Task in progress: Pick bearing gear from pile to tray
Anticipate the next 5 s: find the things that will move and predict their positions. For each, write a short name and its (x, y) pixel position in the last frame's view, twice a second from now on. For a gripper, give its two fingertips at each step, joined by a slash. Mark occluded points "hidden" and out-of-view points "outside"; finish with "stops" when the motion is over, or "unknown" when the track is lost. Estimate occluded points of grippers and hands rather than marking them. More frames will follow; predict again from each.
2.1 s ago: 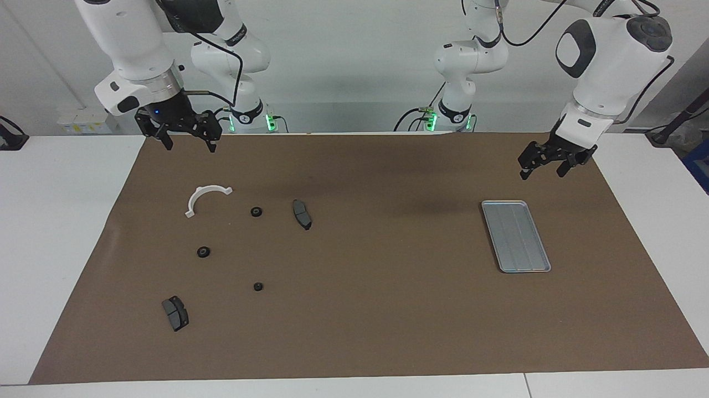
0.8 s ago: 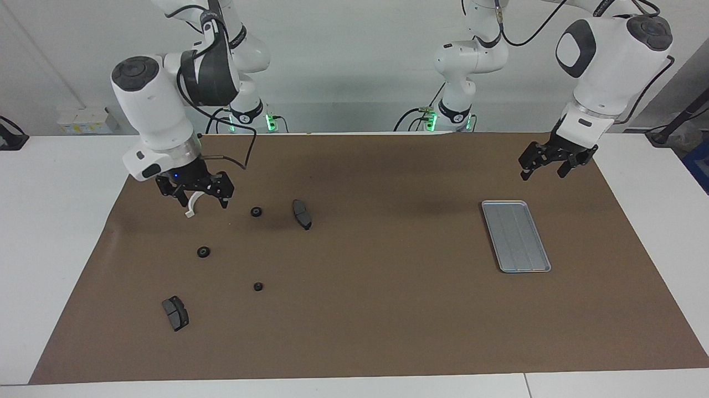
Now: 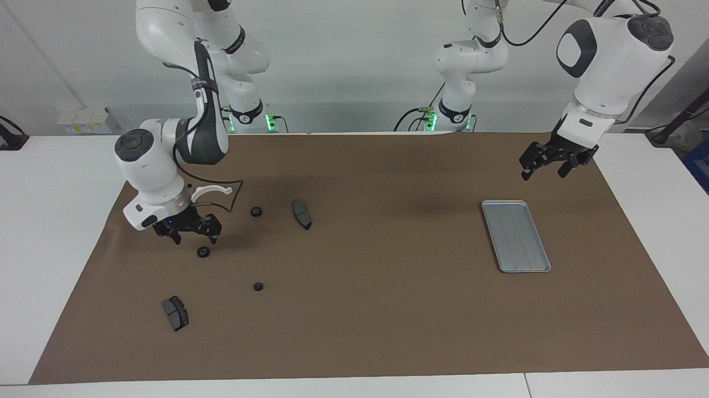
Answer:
black bearing gear: (204, 252) (204, 252) (204, 252) (204, 252) (231, 250) (277, 243) (335, 242) (366, 239) (381, 229) stops
robot's left gripper: (528, 177)/(561, 174) (531, 177)/(565, 173) (533, 175)/(567, 172) (533, 175)/(567, 172) (534, 175)/(567, 172) (532, 176)/(565, 172) (534, 178)/(567, 174) (531, 180)/(563, 176) (531, 180)/(563, 177) (532, 182)/(564, 178) (509, 192)/(541, 189)
robot's right gripper: (180, 242)/(213, 242) (182, 250)/(214, 250) (190, 254)/(213, 254) (196, 254)/(208, 254) (211, 252)/(223, 251) (273, 244)/(285, 244) (330, 243)/(342, 245) (366, 240)/(377, 242) (375, 231)/(386, 233) (366, 228)/(392, 234) (333, 234)/(363, 241)

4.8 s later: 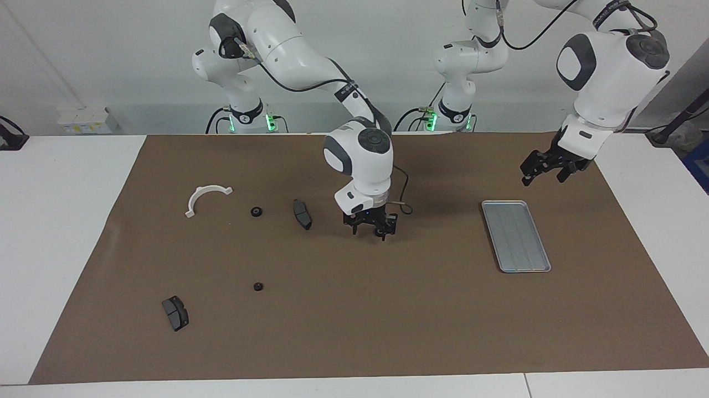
black bearing gear: (380, 232) (380, 232) (380, 232) (380, 232) (380, 232) (380, 232) (379, 232) (379, 232) (381, 233) (407, 238) (463, 238)
black bearing gear: (256, 211) (256, 211) (256, 211) (256, 211) (256, 211) (256, 211) (256, 211) (255, 214) (266, 224) (299, 235) (341, 243)
robot's left gripper: (527, 183)/(559, 179) (470, 210)/(500, 205) (398, 232)/(425, 226) (373, 232)/(401, 226) (362, 229)/(389, 223) (363, 232)/(389, 226) (367, 233)/(385, 228) (371, 232)/(382, 230) (371, 232)/(381, 230) (396, 239)/(406, 237) (462, 235)/(473, 234)
robot's right gripper: (355, 234)/(381, 240) (300, 225)/(330, 230) (258, 212)/(288, 215) (244, 211)/(272, 213) (242, 210)/(267, 211) (246, 214)/(264, 214) (248, 214)/(264, 214) (250, 216)/(261, 217) (254, 225)/(265, 226) (289, 237)/(300, 239) (340, 245)/(351, 248)

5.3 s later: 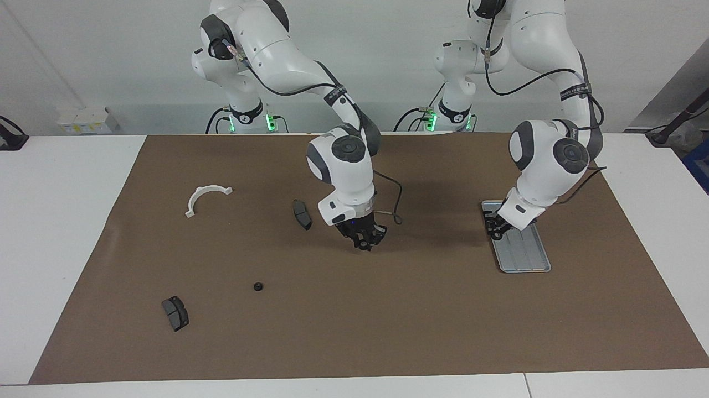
black bearing gear: (496, 234) (510, 230) stops
black bearing gear: (363, 245) (378, 239) (380, 236) (380, 235) (380, 235) (380, 235) (380, 235) (380, 235) (380, 235) (384, 237) (405, 238)
small black bearing gear: (258, 286) (258, 286) (258, 286) (258, 286) (258, 286) (258, 286) (258, 286) (258, 286) (259, 287) (267, 282) (297, 265)
robot's left gripper: (491, 232)/(503, 232) (506, 227)/(517, 228) (502, 224)/(526, 227) (468, 231)/(490, 230) (418, 235)/(439, 231) (385, 238)/(403, 234) (366, 234)/(383, 230) (370, 235)/(386, 231) (372, 235)/(385, 232) (374, 235)/(384, 233) (396, 239)/(406, 236)
robot's right gripper: (358, 246)/(369, 249) (373, 240)/(383, 242) (373, 235)/(389, 238) (349, 245)/(379, 252) (308, 268)/(339, 274) (272, 282)/(304, 285) (252, 289)/(285, 286) (243, 289)/(276, 285) (254, 290)/(267, 288) (260, 288)/(268, 288) (292, 268)/(300, 268)

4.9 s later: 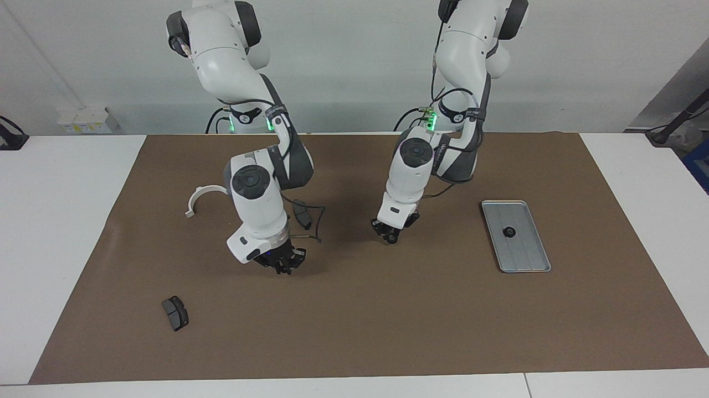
black bearing gear: (391, 239) (446, 235) (494, 223) (515, 216) stops
small black bearing gear: (284, 270) (334, 250) (369, 237) (381, 230) stops
robot's left gripper: (385, 238)/(395, 235) (440, 233)/(451, 231) (491, 220)/(502, 220) (515, 209)/(525, 211) (508, 208)/(530, 213) (481, 215)/(510, 216) (418, 224)/(446, 218) (375, 230)/(402, 223) (363, 226)/(389, 220) (371, 228)/(385, 224) (374, 228)/(382, 226)
robot's right gripper: (280, 272)/(288, 272) (331, 252)/(339, 254) (373, 236)/(380, 237) (376, 230)/(388, 231) (356, 234)/(387, 238) (299, 233)/(332, 239) (243, 216)/(277, 222) (191, 187)/(228, 192) (172, 175)/(212, 178) (161, 162)/(203, 164) (163, 155)/(204, 157)

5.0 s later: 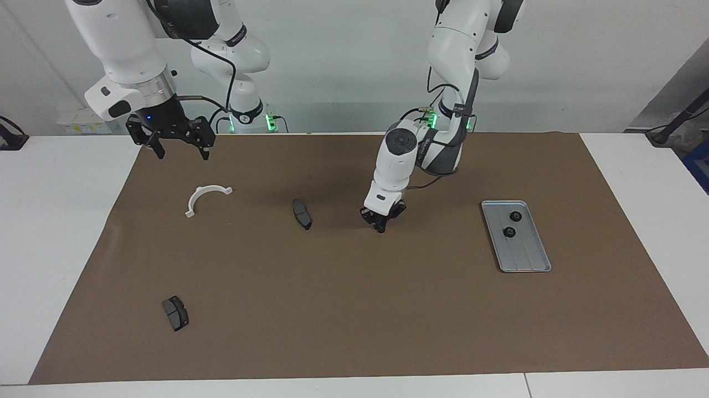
small black bearing gear: (382, 229) (383, 229) (390, 235) (425, 239) (470, 234) (496, 229) stops
robot's left gripper: (374, 228)/(382, 226) (376, 227)/(381, 226) (384, 233)/(389, 231) (420, 237)/(426, 235) (471, 231)/(476, 231) (500, 223)/(505, 224) (497, 223)/(503, 224) (496, 223)/(519, 225) (525, 210)/(560, 213) (546, 196)/(586, 198) (540, 181)/(578, 184)

